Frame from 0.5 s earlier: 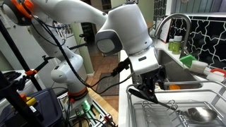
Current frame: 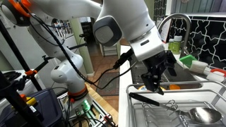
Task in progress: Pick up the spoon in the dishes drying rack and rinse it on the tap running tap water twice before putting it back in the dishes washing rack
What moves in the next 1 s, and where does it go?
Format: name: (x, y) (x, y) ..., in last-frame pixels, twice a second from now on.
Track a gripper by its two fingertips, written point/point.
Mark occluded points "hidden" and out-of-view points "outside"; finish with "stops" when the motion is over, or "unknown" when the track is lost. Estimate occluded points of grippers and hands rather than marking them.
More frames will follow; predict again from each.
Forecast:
gripper: (162, 94)/(173, 77) (161, 72)/(172, 57) (153, 53)/(156, 42)

